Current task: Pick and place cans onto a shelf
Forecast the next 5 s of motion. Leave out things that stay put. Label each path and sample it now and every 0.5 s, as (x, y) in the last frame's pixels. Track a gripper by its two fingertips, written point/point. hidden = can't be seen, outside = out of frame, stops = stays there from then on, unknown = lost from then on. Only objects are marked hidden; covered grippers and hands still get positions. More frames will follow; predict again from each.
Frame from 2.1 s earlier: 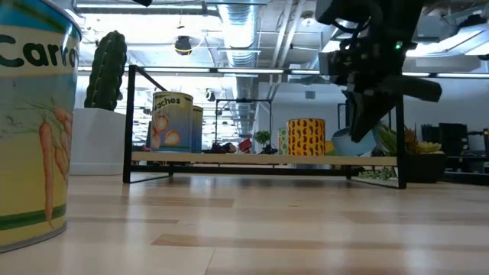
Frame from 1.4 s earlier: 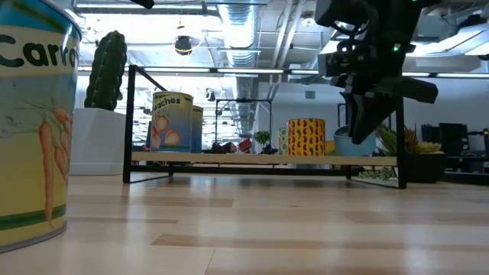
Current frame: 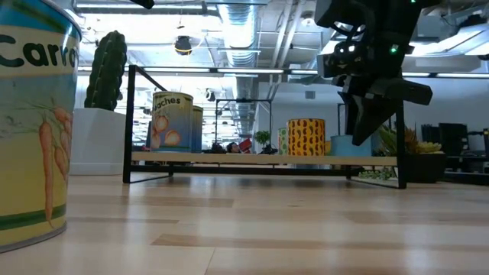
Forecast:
carrots can: (21, 122) (21, 122) (21, 122) (21, 122) (21, 122) (25, 123) (28, 123) (69, 117) (136, 107) (203, 97) (231, 106)
robot's left gripper: (151, 6)/(148, 5) (151, 6)/(148, 5) (151, 7)/(148, 6) outside (76, 57)/(49, 39) (51, 51)/(14, 23) (44, 75)/(17, 58) (96, 67)/(96, 67) (164, 50)/(164, 50) (234, 49)/(234, 49) (235, 77)/(235, 77)
robot's right gripper: (357, 145)/(348, 139) (348, 109)/(342, 106) (372, 100)/(367, 102) (447, 64)/(430, 75) outside outside/(487, 53) outside/(487, 53) outside outside outside outside

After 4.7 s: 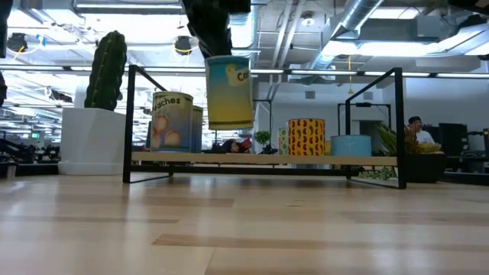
carrots can: (229, 92) (232, 115) (233, 122) stops
robot's left gripper: (232, 67)/(232, 67) (239, 95)/(239, 95) (235, 101)/(235, 101) (234, 103)/(234, 102) (234, 53)/(232, 49) (244, 19)/(239, 11) (183, 78)/(178, 73) (145, 96)/(141, 96) (135, 97)/(131, 99) (81, 100)/(72, 103) (58, 108)/(50, 113)
robot's right gripper: outside outside outside outside outside (474, 54)/(458, 64) (440, 62)/(429, 70) (410, 68)/(402, 73) (346, 84)/(346, 82) (346, 106)/(341, 103) (344, 118)/(339, 116)

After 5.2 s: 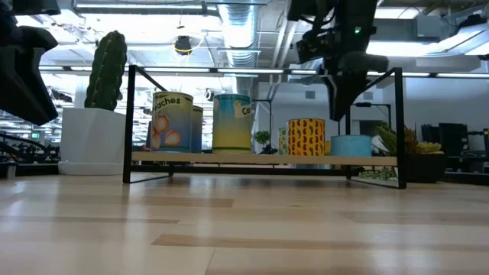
orange bean-patterned can: (306, 137) (301, 137) (299, 137) (299, 137) (296, 137) stops
robot's right gripper: (340, 121)/(336, 119) (328, 122)/(324, 122) (316, 118)/(313, 117) (328, 126)/(325, 125) (320, 127)/(317, 127) (311, 112)/(308, 112) (319, 125)/(316, 125) (313, 134)/(311, 133) (302, 130)/(301, 130) (324, 126)/(323, 126) (331, 49)/(327, 56)

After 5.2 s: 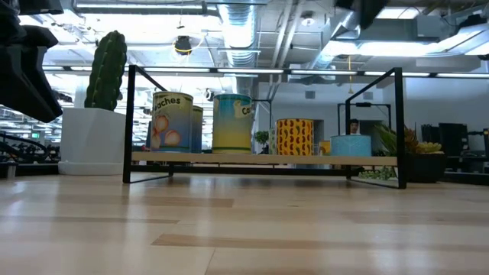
robot's left gripper: (59, 116)/(53, 120) (59, 116)/(53, 120) (59, 116)/(53, 120) (65, 113)/(59, 117) (74, 111)/(68, 115) stops
robot's right gripper: (371, 18)/(361, 30) outside outside outside (221, 42)/(221, 44) (229, 109)/(229, 109) (234, 110)/(234, 110) (234, 110)/(234, 110) (234, 109)/(234, 110) (234, 99)/(234, 99) (297, 49)/(297, 50)

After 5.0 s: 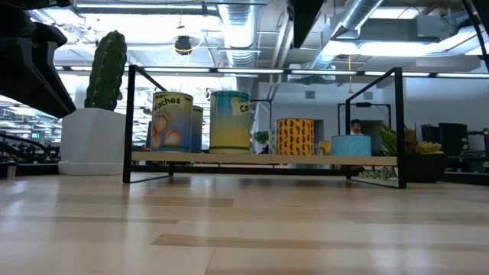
robot's right gripper: (297, 49)/(297, 50) (311, 16)/(310, 17) (191, 26)/(191, 27) (167, 65)/(169, 66) (165, 54)/(166, 55) (189, 48)/(189, 49) (176, 65)/(177, 65) (173, 72)/(173, 73) (167, 85)/(168, 85) (182, 97)/(183, 97) (185, 98)/(186, 99)

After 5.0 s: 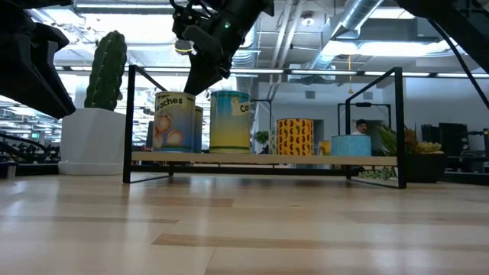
robot's left gripper: (72, 113)/(65, 117) (72, 113)/(65, 117) (72, 113)/(66, 116) (77, 110)/(70, 113) (78, 110)/(71, 113) (78, 109)/(71, 112) (78, 109)/(71, 112) (78, 109)/(71, 112) (78, 109)/(71, 113) (78, 109)/(72, 112) (35, 132)/(24, 136)
robot's right gripper: (185, 98)/(186, 99) (189, 94)/(189, 94) (180, 62)/(181, 62) (193, 82)/(193, 82) (191, 101)/(192, 101) (188, 101)/(189, 101) (194, 106)/(194, 106) (197, 107)/(198, 107) (200, 105)/(200, 105) (201, 84)/(201, 84) (294, 6)/(294, 8)

